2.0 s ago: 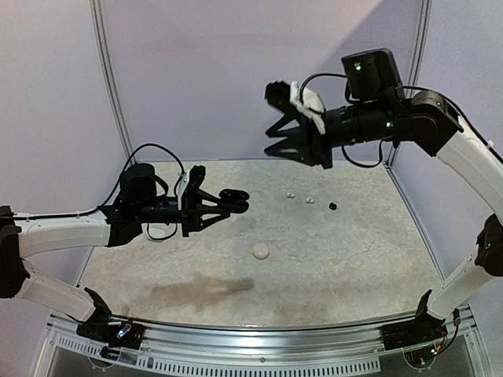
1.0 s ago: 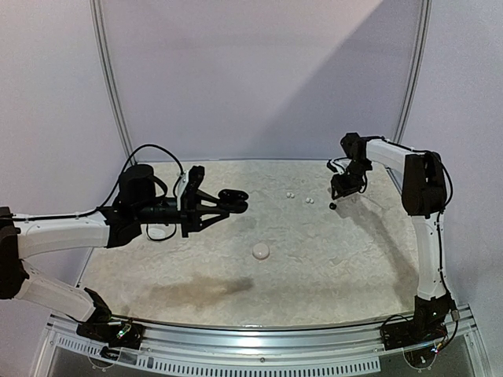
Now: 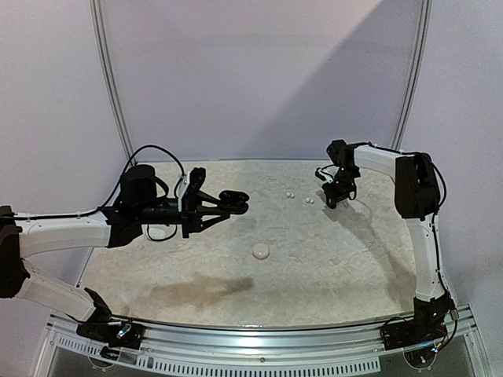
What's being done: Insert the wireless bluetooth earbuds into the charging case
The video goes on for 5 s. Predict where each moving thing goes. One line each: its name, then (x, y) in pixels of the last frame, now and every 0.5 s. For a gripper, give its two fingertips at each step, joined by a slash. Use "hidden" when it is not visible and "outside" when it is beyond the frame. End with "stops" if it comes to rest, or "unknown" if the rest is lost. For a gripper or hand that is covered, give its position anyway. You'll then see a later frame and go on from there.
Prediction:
black earbud: (332, 206) (316, 235) (306, 250) (304, 251) (304, 251) (304, 251) (304, 251) (304, 250) (304, 248) (299, 216) (264, 190)
robot's right gripper: (328, 205)/(332, 204) (318, 223)/(320, 222) (301, 248)/(305, 246) (297, 235)/(304, 231) (293, 249)/(299, 244) (297, 255)/(303, 250) (299, 253)/(304, 248) (301, 252)/(306, 247) (307, 245)/(309, 243) (306, 236)/(307, 235) (267, 151)/(267, 150)

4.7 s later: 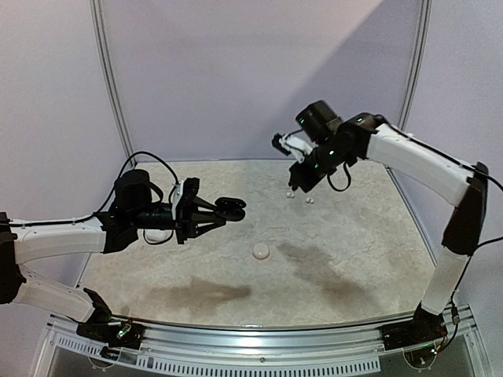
black charging case: (230, 209) (230, 209) (230, 210) (231, 211) (231, 212) (231, 211) (231, 209) (231, 207) (231, 210) (231, 210) (254, 189)
black earbud: (294, 188) (237, 193) (226, 207) (226, 210) (226, 212) (226, 213) (226, 212) (226, 209) hidden hidden hidden
robot's left gripper: (224, 213)/(225, 222) (225, 213)/(225, 222) (225, 214)/(225, 223) (225, 216)/(225, 225) (225, 216)/(225, 225) (225, 214)/(226, 223) (225, 213)/(226, 222) (225, 210)/(226, 219) (225, 211)/(226, 219) (225, 211)/(226, 219) (220, 196)/(227, 230)
robot's right gripper: (291, 184)/(292, 184) (232, 177)/(232, 176) (226, 207)/(226, 206) (224, 210)/(224, 209) (224, 210)/(224, 209) (224, 215)/(223, 205) (232, 169)/(233, 158) (228, 192)/(230, 187) (237, 195)/(244, 173) (232, 217)/(234, 209) (257, 196)/(261, 192)

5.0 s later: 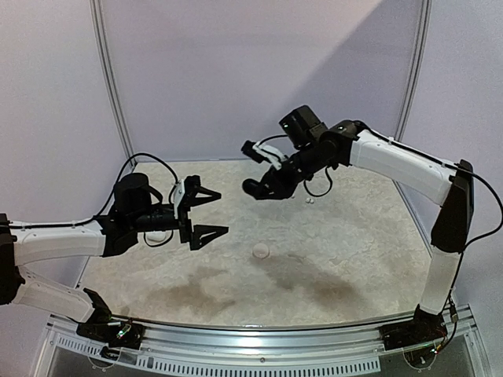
black charging case: (255, 188) (302, 237) stops
white charging case: (156, 235) (156, 235) (156, 235) (156, 235) (156, 235) (158, 236) (166, 236) hidden hidden hidden (251, 187)
robot's left gripper: (220, 196)/(227, 230) (219, 196)/(227, 229) (217, 209)/(222, 244) (151, 219)/(134, 240) (150, 228)/(138, 243) (155, 234)/(148, 246) (161, 236)/(157, 244) (209, 190)/(204, 205) (230, 189)/(227, 205) (229, 190)/(227, 206) (202, 162)/(217, 197)
robot's right gripper: (257, 196)/(261, 192) (300, 240)/(306, 240) (302, 225)/(327, 221) (299, 193)/(324, 185) (299, 195)/(324, 186) (296, 196)/(321, 187) (293, 195)/(319, 186) (278, 163)/(298, 161) (234, 187)/(249, 185) (231, 196)/(237, 195) (247, 194)/(251, 192)

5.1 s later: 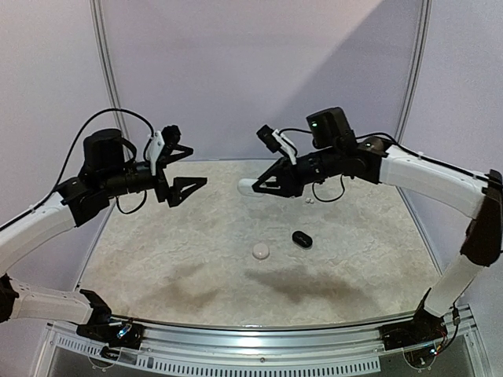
white charging case: (251, 187) (231, 173) (224, 175) (222, 181) (223, 182) (225, 185) (229, 189) (228, 188) (228, 189) stops
robot's left gripper: (193, 153)/(207, 182) (206, 172)/(214, 196) (210, 177)/(213, 195) (217, 184)/(217, 190) (218, 183)/(219, 189) (219, 191)/(221, 199) (220, 192)/(221, 200) (220, 193)/(222, 198) (219, 194)/(221, 198) (219, 197)/(221, 201) (221, 199)/(223, 203)
robot's right gripper: (253, 188)/(256, 184) (237, 170)/(237, 163) (229, 184)/(229, 177) (228, 186)/(227, 178) (226, 187)/(228, 166) (222, 184)/(228, 165) (223, 181)/(229, 163) (223, 180)/(230, 163) (262, 133)/(270, 129) (312, 172)/(317, 170) (312, 189)/(316, 187)

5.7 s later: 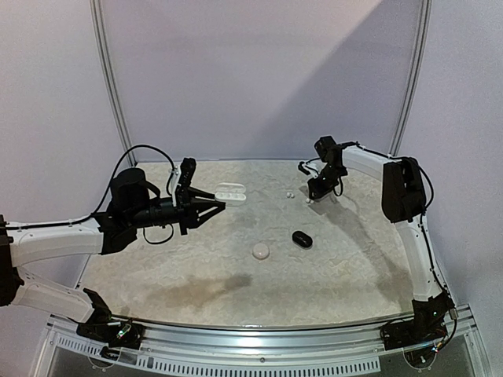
white charging case: (230, 194) (230, 195) (230, 195) (230, 196) (230, 196) (230, 196) (230, 196) (231, 198) (233, 202) stops
white earbud: (310, 200) (308, 205) (303, 211) (298, 215) (298, 215) (298, 215) (296, 216) (294, 202) (293, 177) (265, 180) (231, 190)
robot's left gripper: (221, 200)/(223, 205) (221, 200)/(223, 205) (222, 201)/(224, 206) (222, 201)/(224, 206) (222, 201)/(224, 206) (222, 201)/(224, 206) (222, 201)/(224, 207) (222, 201)/(224, 207) (223, 204)/(224, 211) (225, 209)/(226, 217) (225, 209)/(225, 217)
robot's right gripper: (310, 198)/(314, 196) (308, 202)/(312, 200) (304, 209)/(308, 207) (301, 212)/(306, 210) (300, 212)/(306, 210) (300, 213)/(307, 210) (297, 214)/(303, 212) (295, 215)/(295, 215) (297, 192)/(297, 191) (245, 163)/(245, 162) (231, 190)/(231, 189)

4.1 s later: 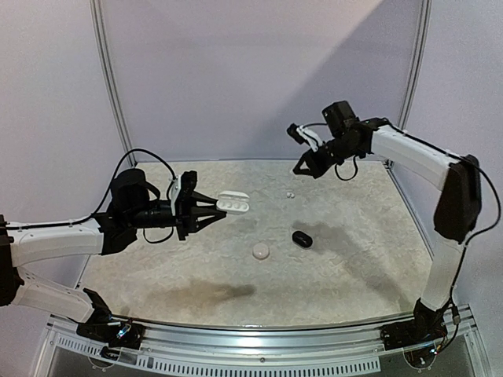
white earbud: (292, 172) (258, 182) (229, 192) (237, 205) stops
robot's right gripper: (294, 172)/(294, 172) (235, 176)/(235, 174) (233, 192)/(233, 191) (240, 205)/(240, 204) (242, 207)/(242, 204) (243, 209)/(242, 200) (277, 126)/(279, 113) (284, 165)/(288, 163) (290, 189)/(293, 187) (290, 192)/(293, 191) (288, 197)/(291, 195)

